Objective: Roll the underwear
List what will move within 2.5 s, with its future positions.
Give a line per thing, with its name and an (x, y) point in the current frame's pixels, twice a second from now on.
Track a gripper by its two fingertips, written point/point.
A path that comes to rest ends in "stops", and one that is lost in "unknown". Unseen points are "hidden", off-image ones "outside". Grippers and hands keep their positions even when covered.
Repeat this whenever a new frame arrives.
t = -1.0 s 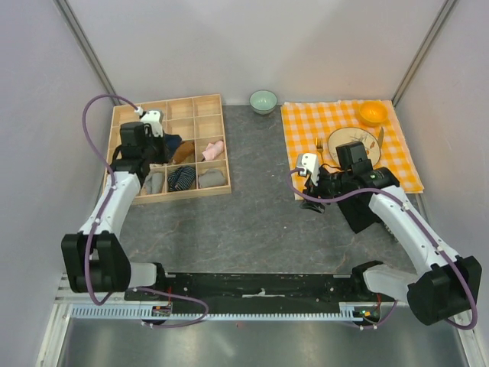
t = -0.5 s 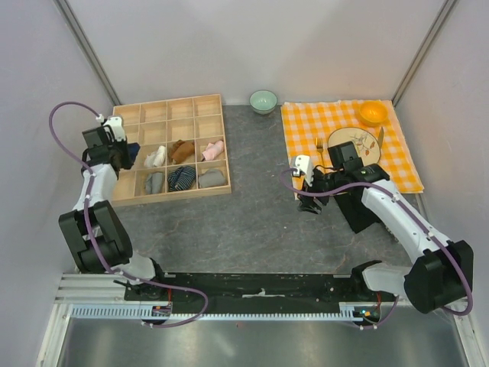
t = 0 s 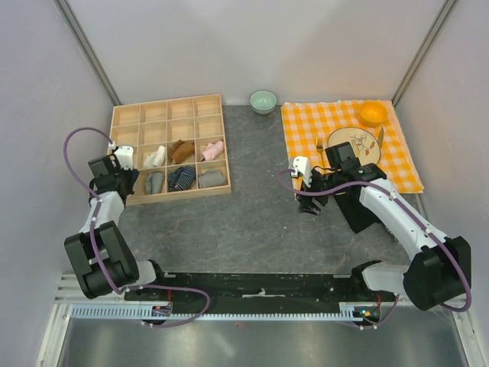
robot's left gripper: (126, 184)/(126, 184) (125, 190)/(125, 190) (118, 191)/(131, 192) (105, 172)/(129, 168) (161, 163)/(184, 166) (176, 180)/(197, 190)
robot's right gripper: (297, 209)/(301, 191) (297, 210)/(300, 192) (295, 212)/(299, 194) (296, 212)/(300, 194) (317, 184)/(332, 163) (345, 140)/(374, 133)

